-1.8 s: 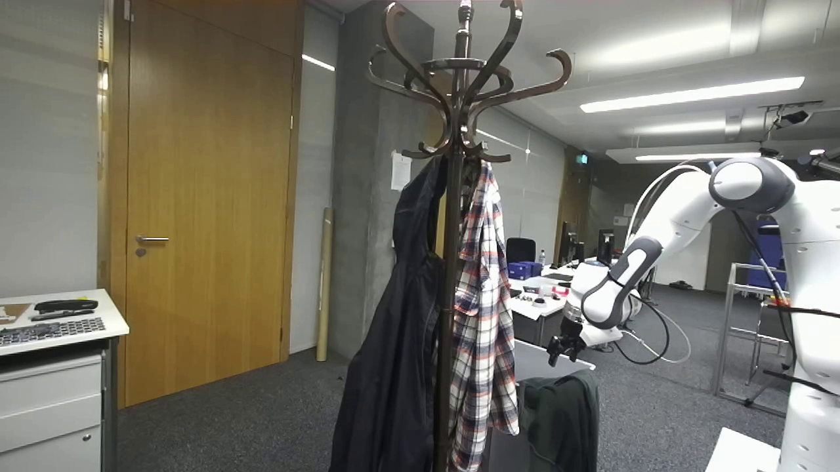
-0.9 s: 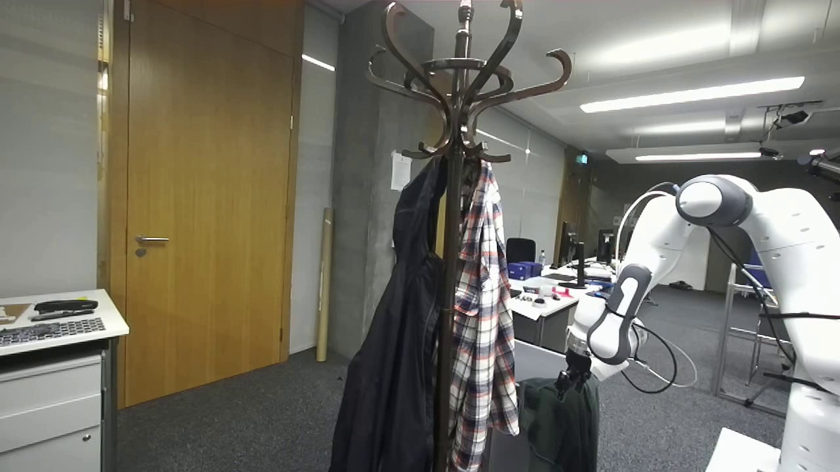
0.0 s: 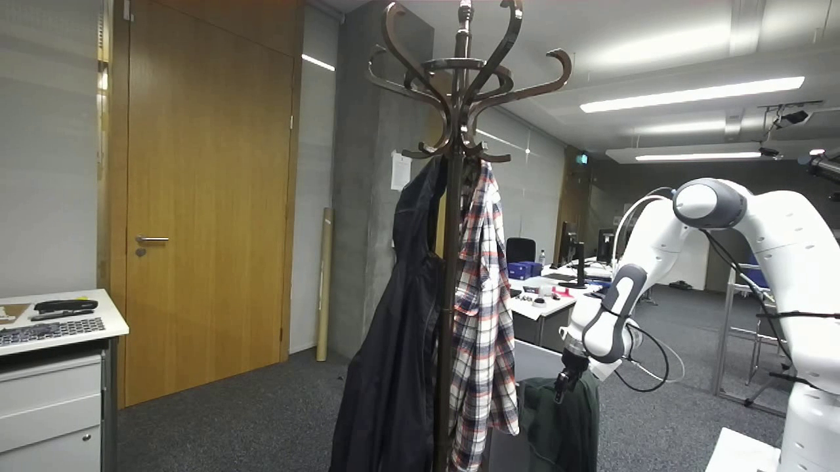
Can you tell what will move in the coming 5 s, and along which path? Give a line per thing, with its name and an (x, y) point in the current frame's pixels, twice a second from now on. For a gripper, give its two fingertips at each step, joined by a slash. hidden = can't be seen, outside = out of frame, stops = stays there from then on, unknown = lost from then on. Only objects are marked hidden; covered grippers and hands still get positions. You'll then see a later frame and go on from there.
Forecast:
dark green sweater: (558, 423) (558, 423) (556, 421) (551, 409) (547, 393) (546, 374) (550, 380) (555, 404) (556, 410) stops
gripper: (569, 390)/(558, 401) (562, 395)/(553, 403) (550, 390)/(547, 393) (542, 354)/(539, 356) (543, 315)/(540, 316) (541, 274)/(539, 275) (531, 262)/(528, 263) (523, 288)/(513, 293) (527, 308)/(514, 316) (554, 329)/(549, 340) (567, 350)/(572, 363)

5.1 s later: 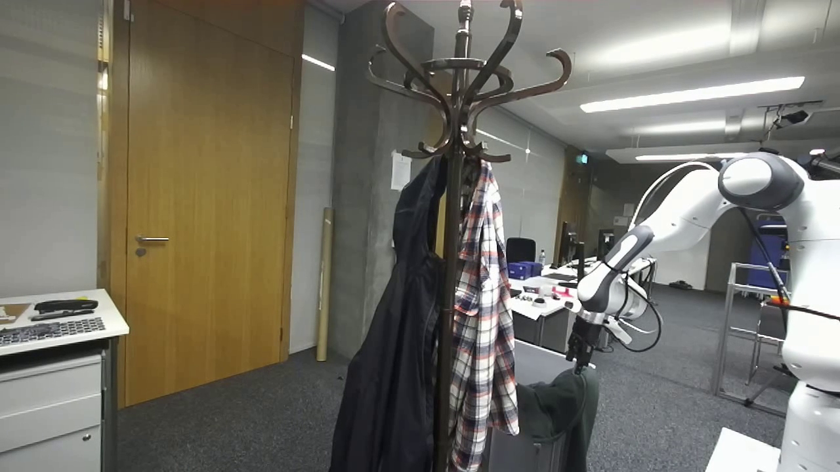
dark green sweater: (556, 412) (556, 412) (556, 412) (556, 412) (556, 412) (556, 407) (553, 385) (561, 394) (568, 406) stops
gripper: (569, 359)/(575, 373) (574, 385)/(586, 399) (574, 390)/(584, 406) (564, 386)/(573, 403) (559, 392)/(564, 402) (557, 386)/(557, 387) (550, 337)/(550, 338) (546, 313)/(545, 315) (546, 315)/(541, 325) (581, 324)/(569, 334) (608, 341)/(590, 347)

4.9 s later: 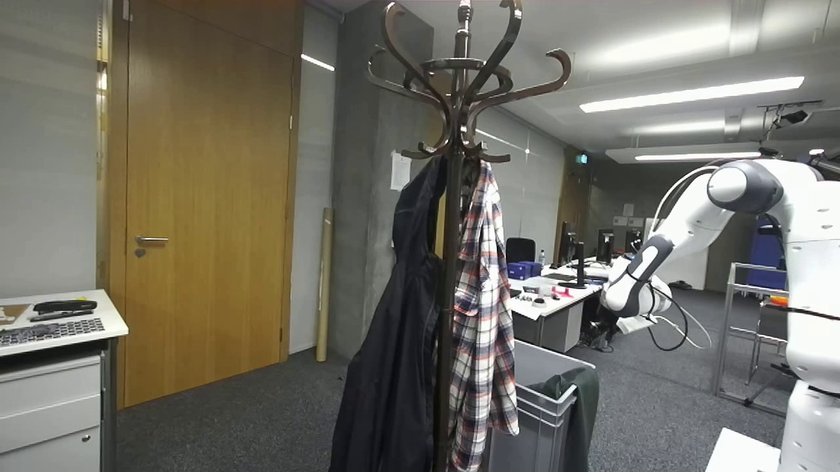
gripper: (607, 339)/(589, 345) (609, 341)/(592, 348) (609, 349)/(586, 355) (607, 366)/(582, 372) (608, 376)/(581, 375) (597, 377)/(571, 371) (588, 380)/(564, 374) (583, 384)/(573, 382) (583, 383)/(574, 381) (570, 352)/(566, 351) (577, 346)/(568, 345)

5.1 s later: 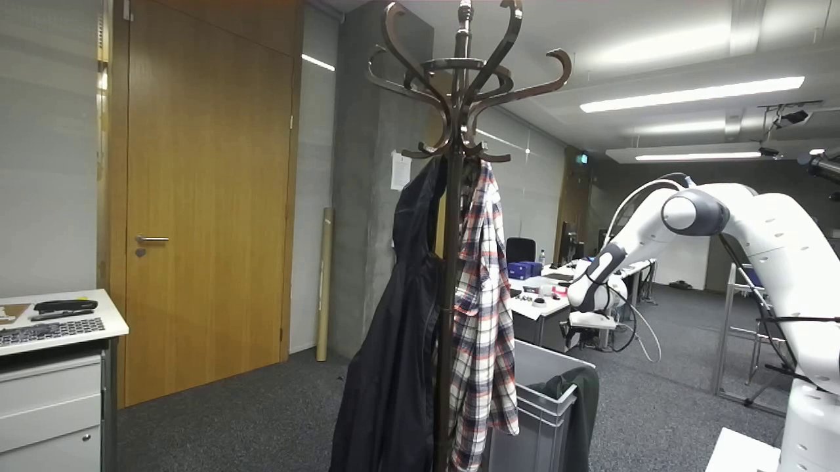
dark green sweater: (568, 406) (568, 406) (568, 406) (568, 406) (568, 406) (568, 400) (557, 377) (541, 357) (529, 343) (524, 337) hidden
gripper: (580, 347)/(569, 346) (598, 358)/(574, 358) (597, 373)/(572, 373) (587, 379)/(575, 379) (578, 379)/(577, 379) (575, 364)/(574, 364) (557, 319)/(557, 319) (534, 290)/(533, 290) (519, 265)/(519, 265) (509, 262)/(508, 262) (513, 260)/(502, 257)

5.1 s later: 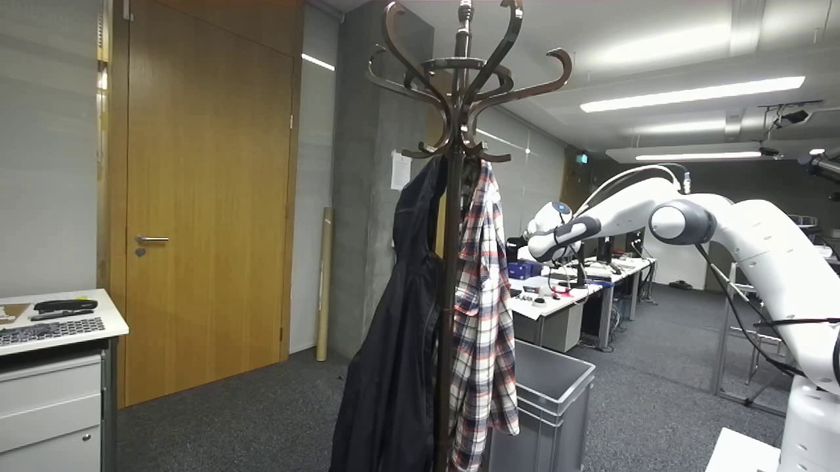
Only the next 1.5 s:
gripper: (518, 263)/(505, 260) (552, 280)/(531, 278) (585, 272)/(564, 273) (606, 263)/(585, 269)

